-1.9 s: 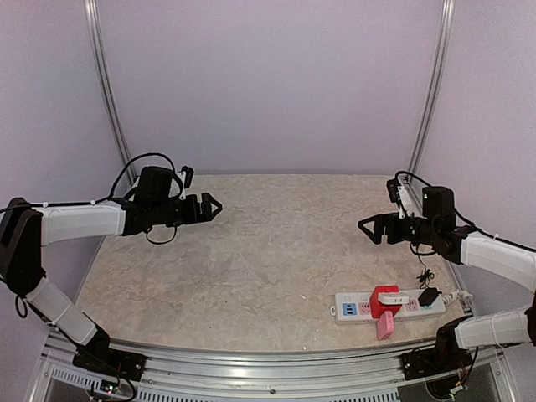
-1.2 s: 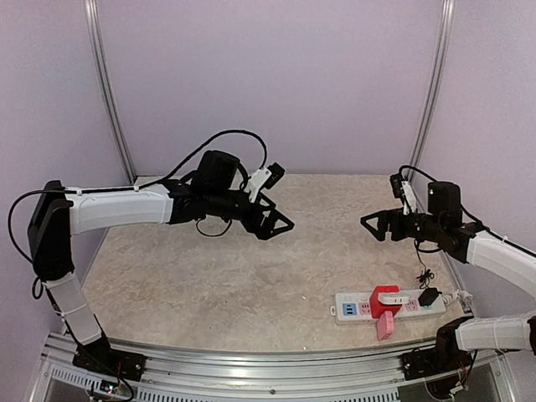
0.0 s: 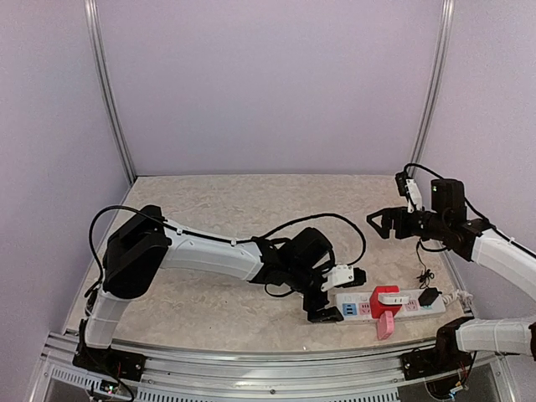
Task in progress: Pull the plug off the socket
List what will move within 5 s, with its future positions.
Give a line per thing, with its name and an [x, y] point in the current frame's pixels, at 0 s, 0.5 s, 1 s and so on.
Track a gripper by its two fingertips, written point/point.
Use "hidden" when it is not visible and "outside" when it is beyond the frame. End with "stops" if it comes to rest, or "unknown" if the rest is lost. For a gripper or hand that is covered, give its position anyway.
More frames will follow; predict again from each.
white power strip: [389, 306] [389, 306] [389, 306] [382, 302] [339, 273] [297, 248] [273, 243] [276, 259] [276, 265] stops
red cube socket: [385, 301] [385, 301] [385, 301] [376, 297] [332, 267] [290, 243] [268, 242] [275, 259] [276, 262] stops
white square plug: [393, 298] [393, 298] [393, 298] [384, 293] [337, 260] [296, 234] [274, 231] [282, 248] [282, 252] stops
pink plug: [385, 325] [385, 325] [385, 325] [376, 321] [338, 288] [304, 259] [285, 253] [294, 270] [297, 272] stops
black adapter with cord: [429, 296] [429, 296] [429, 296] [420, 292] [370, 253] [317, 220] [282, 213] [286, 227] [286, 229] [286, 229] hidden
robot's left gripper: [340, 287]/[341, 321] [343, 294]/[345, 328] [348, 295]/[351, 325] [338, 292]/[342, 320] [293, 272]/[304, 296] [251, 256]/[272, 272] [237, 270]/[264, 281] [245, 293]/[275, 303] [245, 301]/[277, 318] [251, 273]/[288, 286] [266, 255]/[299, 264]
robot's right gripper: [368, 218]/[392, 215] [368, 218]/[392, 215] [369, 219]/[393, 216] [369, 217]/[393, 214] [368, 213]/[392, 210] [366, 214]/[389, 211] [361, 214]/[383, 211] [358, 219]/[378, 216] [355, 225]/[373, 219] [340, 243]/[357, 232] [333, 251]/[348, 239]

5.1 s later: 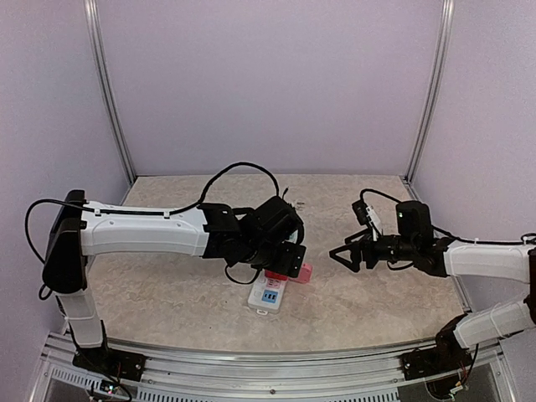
white power strip: [276, 267] [275, 267] [272, 265] [272, 265] [272, 265] [272, 265] [272, 265] [270, 265] [269, 266] stops
red cube socket: [278, 264] [277, 263] [273, 262] [273, 262] [273, 262] [273, 262] [273, 262] [271, 263] [271, 264] stops
white square plug: [284, 254] [282, 253] [279, 250] [279, 250] [278, 249] [276, 249] [274, 248] [271, 248] [271, 249] [269, 249] [267, 244]
pink plug: [300, 272] [298, 272] [295, 271] [295, 271] [295, 271] [295, 271] [294, 271] [292, 272] [291, 273] stops
robot's left gripper: [269, 253]/[301, 263] [276, 252]/[295, 258] [266, 246]/[284, 251] [264, 242]/[291, 250] [267, 249]/[290, 258] [262, 246]/[274, 249] [267, 249]/[273, 250] [264, 250]/[270, 251] [264, 251]/[270, 251] [263, 251]/[268, 251] [257, 252]/[262, 251]
robot's right gripper: [330, 254]/[346, 241] [325, 259]/[339, 246] [312, 269]/[325, 255] [301, 270]/[313, 256] [293, 274]/[304, 260] [288, 275]/[299, 260] [283, 272]/[296, 248] [276, 273]/[288, 248] [272, 272]/[282, 251] [271, 271]/[279, 254] [269, 272]/[276, 255]

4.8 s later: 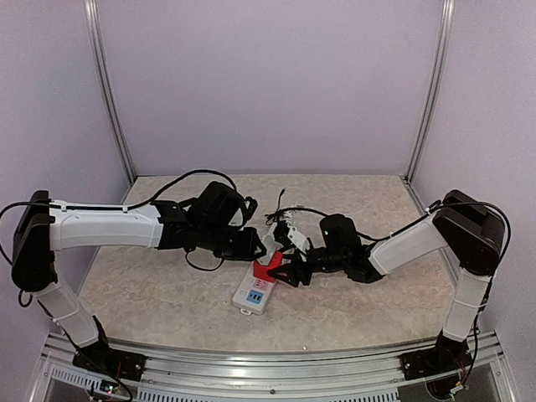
white square plug: [266, 249] [267, 235] [262, 229] [253, 221] [248, 207] [260, 211] [265, 214] [267, 215] [268, 216] [273, 212] [276, 210]
robot's left gripper: [260, 252]/[265, 252] [260, 239]/[265, 238] [253, 234]/[258, 232] [246, 225]/[250, 224] [239, 210]/[243, 210] [251, 215]/[255, 216] [256, 219]/[260, 219] [258, 219]/[261, 220] [259, 220]/[263, 221] [264, 217]/[267, 218] [266, 214]/[268, 215]
robot's right gripper: [270, 272]/[277, 255] [269, 273]/[276, 256] [270, 276]/[283, 251] [280, 231]/[300, 205] [295, 215]/[317, 197] [284, 205]/[293, 206] [280, 214]/[283, 219] [277, 215]/[280, 220] [276, 218]/[278, 223] [276, 216]/[275, 219] [277, 214]/[275, 216]

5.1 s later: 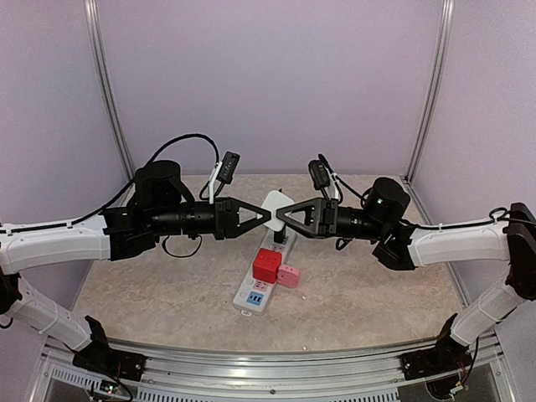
white square plug: [276, 210] [281, 209] [276, 211] [273, 209] [275, 209] [274, 210] [271, 213] [230, 201] [228, 200] [251, 202] [258, 202]
robot's left gripper: [267, 214]/[269, 215] [271, 213]/[273, 214] [266, 214]/[268, 214] [262, 212]/[264, 213] [264, 213]/[266, 213] [262, 212]/[265, 213] [260, 216]/[261, 215] [222, 204]/[225, 204] [220, 203]/[222, 202] [241, 204]/[242, 204] [249, 205]/[249, 205]
robot's right gripper: [277, 214]/[275, 216] [278, 212]/[275, 214] [276, 213]/[272, 216] [274, 213]/[271, 215] [274, 213]/[272, 214] [273, 214]/[272, 216] [275, 216]/[270, 219] [285, 214]/[288, 215] [286, 212]/[292, 211] [275, 205]/[275, 209] [274, 206]/[273, 210]

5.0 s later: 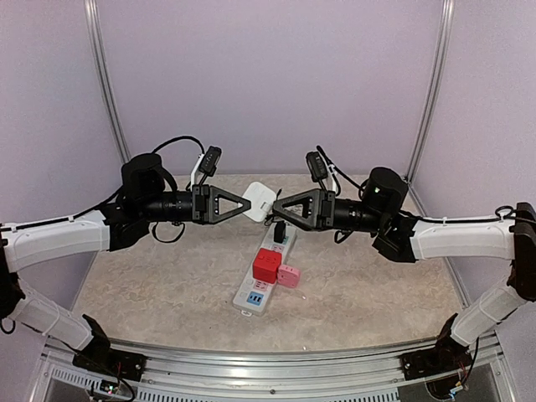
white square plug: [258, 202] [262, 203] [266, 202] [273, 208] [273, 213] [224, 187] [177, 167] [157, 202] [154, 213] stops
robot's left gripper: [249, 205]/[249, 205] [253, 206]/[254, 205] [258, 206]/[258, 205] [266, 213]/[266, 213] [273, 226]/[273, 227] [219, 190]/[222, 189] [174, 170]/[178, 170] [153, 195]/[157, 197] [147, 208]/[150, 210] [154, 214]/[170, 221] [179, 197]/[202, 204]
robot's right gripper: [274, 206]/[273, 210] [273, 205]/[272, 210] [275, 202]/[269, 207] [274, 204]/[267, 210] [278, 192]/[277, 201] [312, 172]/[315, 180] [336, 171]/[346, 174] [333, 190]/[351, 193] [331, 196]/[345, 196] [325, 201]/[337, 200] [323, 209]/[337, 206]

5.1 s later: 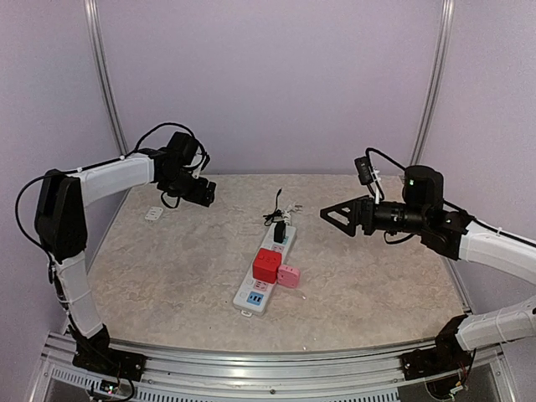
white power strip: [265, 269] [265, 269] [265, 269] [265, 269] [265, 269] [265, 269] [267, 270] [268, 269] [271, 268] [277, 267] [276, 266]
red cube socket: [267, 265] [267, 265] [267, 265] [267, 265] [267, 266] [267, 266] [269, 267] [270, 266] [273, 266] [279, 265] [278, 264]
pink plug: [288, 276] [288, 276] [288, 276] [288, 276] [288, 276] [289, 276] [290, 278] [291, 278] [294, 277] [299, 277] [302, 278]
black adapter with cord: [280, 232] [280, 232] [280, 232] [280, 232] [280, 232] [280, 232] [283, 233] [285, 233] [288, 233] [296, 233] [296, 232]
robot's left gripper: [187, 194]/[212, 201] [222, 225]/[247, 230] [249, 249]/[273, 253] [253, 259]/[277, 261] [257, 263]/[279, 265] [256, 262]/[277, 263] [258, 263]/[277, 265] [260, 263]/[280, 266] [263, 261]/[282, 264] [267, 260]/[286, 263] [267, 258]/[285, 262]
robot's right gripper: [322, 213]/[336, 208] [309, 253]/[324, 236] [296, 277]/[306, 259] [287, 278]/[292, 266] [285, 277]/[287, 272] [286, 277]/[288, 272] [289, 277]/[291, 273] [289, 278]/[291, 274] [292, 278]/[295, 273] [298, 278]/[301, 274] [301, 280]/[304, 276]

